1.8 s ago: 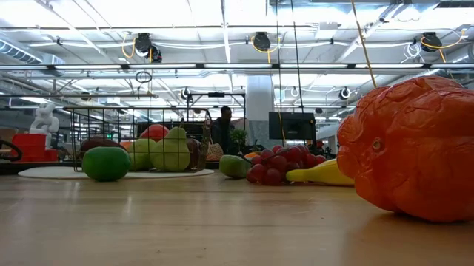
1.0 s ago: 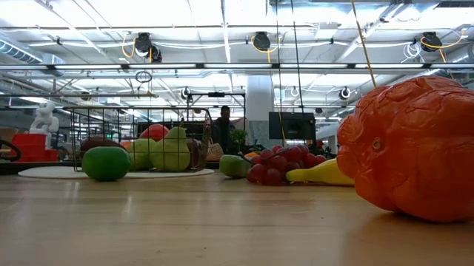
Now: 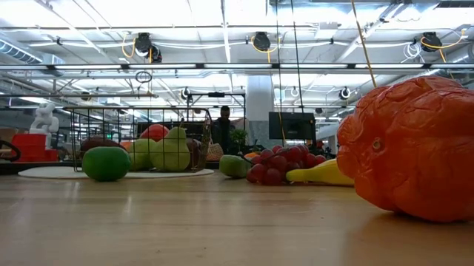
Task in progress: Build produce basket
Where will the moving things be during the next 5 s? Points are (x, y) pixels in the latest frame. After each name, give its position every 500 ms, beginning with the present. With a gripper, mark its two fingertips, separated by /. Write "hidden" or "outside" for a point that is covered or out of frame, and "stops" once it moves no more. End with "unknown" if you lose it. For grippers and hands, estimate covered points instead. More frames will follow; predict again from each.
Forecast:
yellow-orange mango: hidden hidden hidden (185, 76) (172, 106) (147, 134) stops
robot's left gripper: outside outside (192, 9)/outside (190, 77)/(198, 73) (176, 106)/(186, 106) (154, 102)/(167, 103) (164, 62)/(175, 55) (164, 33)/(169, 23) stops
robot's right gripper: outside outside outside outside outside outside (313, 9)/(331, 44) (298, 3)/(317, 41) (303, 10)/(330, 49) (384, 36)/(447, 74) (405, 107)/outside

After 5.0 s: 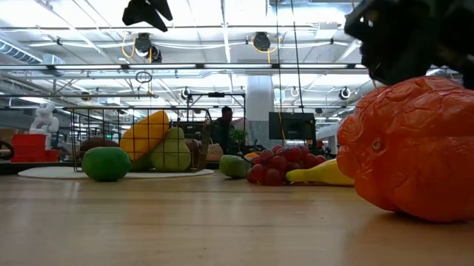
yellow banana: (353, 172) (353, 172) (348, 129) (344, 87) (338, 34) hidden hidden hidden (310, 7) (309, 4) (308, 1)
robot's left gripper: (166, 30)/(171, 20) (167, 14)/outside outside outside outside outside outside outside stops
robot's right gripper: (405, 107)/outside (411, 167)/(472, 184) (425, 173)/(451, 180) (393, 123)/(416, 136) (343, 35)/(358, 56) outside outside outside/(306, 4) (302, 2)/(305, 11) stops

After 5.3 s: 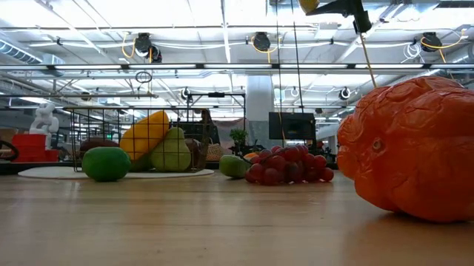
yellow banana: (308, 1) hidden hidden hidden hidden hidden (193, 26) (164, 54) (141, 83) (134, 111) (133, 127)
robot's left gripper: outside outside outside outside outside outside (211, 28)/(215, 20) (173, 63)/(178, 61) (153, 90)/(158, 90) (146, 116)/(152, 117) (143, 122)/(150, 124)
robot's right gripper: outside/(306, 14) outside/(297, 1) outside outside outside outside outside outside/(294, 0) outside/(295, 4) outside/(294, 9) outside/(294, 9)

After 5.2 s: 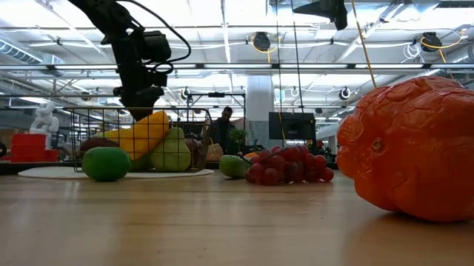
robot's left gripper: (142, 122)/(151, 124) (149, 94)/(161, 94) (162, 73)/(172, 66) (160, 35)/(167, 26) (159, 18)/(163, 6) (160, 6)/outside outside outside outside outside outside
robot's right gripper: outside/(294, 10) outside/(295, 16) outside/(295, 17) outside/(289, 21) outside/(297, 4) outside/(357, 31) outside/(380, 13) outside outside outside/(433, 21) (367, 45)/(449, 83)

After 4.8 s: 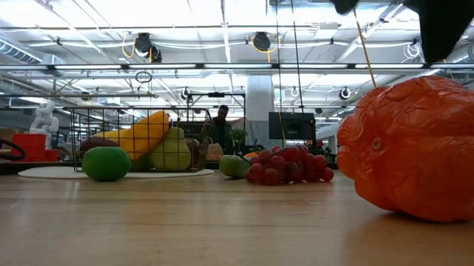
small orange pumpkin: (416, 149) (426, 149) (433, 147) (403, 113) (282, 26) (250, 2) hidden (256, 1) (256, 0) hidden hidden
robot's right gripper: (353, 15)/(433, 56) (378, 106)/(447, 128) (398, 123)/(457, 141) (377, 97)/(434, 124) outside/(274, 34) outside outside outside outside outside outside

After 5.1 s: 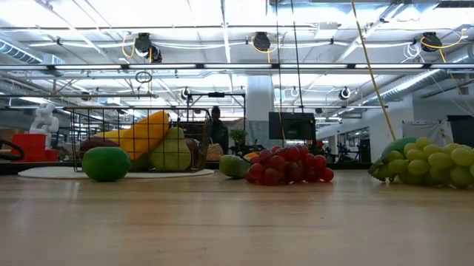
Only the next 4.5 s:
small orange pumpkin: hidden hidden hidden (196, 18) (190, 62) (185, 100) (189, 111) (189, 125) (188, 131) (188, 131)
robot's right gripper: outside outside outside/(226, 10) outside/(203, 20) (186, 46)/(199, 63) (182, 89)/(196, 102) (185, 94)/(202, 107) (188, 67)/(206, 85) (209, 38)/(225, 60) (247, 32)/(262, 49)

